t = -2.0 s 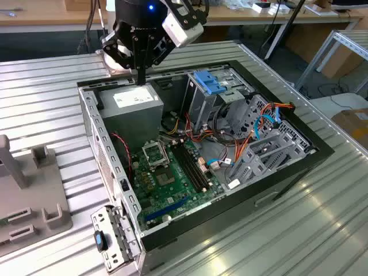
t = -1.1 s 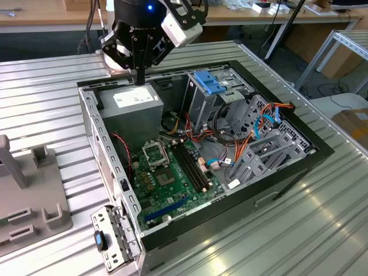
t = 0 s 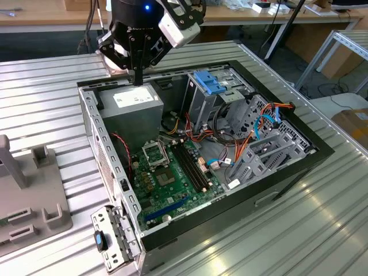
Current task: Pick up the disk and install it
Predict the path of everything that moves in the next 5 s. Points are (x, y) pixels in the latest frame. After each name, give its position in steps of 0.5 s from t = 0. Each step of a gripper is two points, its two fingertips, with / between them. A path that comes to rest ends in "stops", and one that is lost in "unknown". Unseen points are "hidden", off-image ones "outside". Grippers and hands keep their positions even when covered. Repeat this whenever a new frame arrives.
gripper: (137, 83)/(137, 83) (134, 84)/(133, 84) (130, 84)/(129, 84) (125, 85)/(125, 85) (122, 86)/(122, 86) (120, 86)/(119, 86) (117, 87)/(117, 87) (112, 87)/(112, 88) (108, 88)/(108, 88) (105, 89)/(105, 89) (104, 89)/(104, 89)

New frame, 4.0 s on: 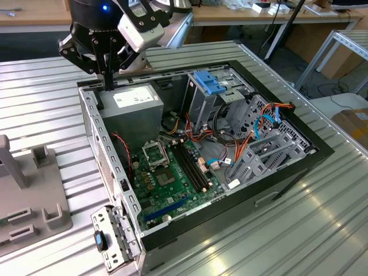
gripper: (108, 88)/(108, 88) (105, 89)/(105, 89) (104, 89)/(104, 89) (104, 89)/(104, 89) (104, 89)/(103, 89) (99, 90)/(99, 90) (94, 91)/(94, 91) (89, 92)/(89, 92) (83, 93)/(82, 93) (71, 95)/(71, 95) (64, 96)/(63, 96)

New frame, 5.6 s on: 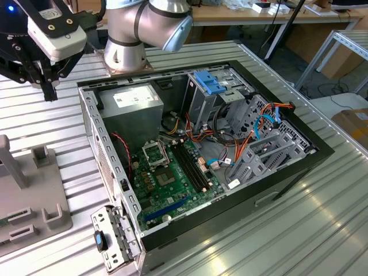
gripper: (51, 98)/(50, 98) (42, 100)/(41, 100) (38, 100)/(38, 100) (38, 100)/(38, 100) (38, 100)/(38, 100) (37, 101)/(37, 101) (27, 102)/(26, 103) (11, 105)/(10, 105) (3, 107)/(2, 107) stops

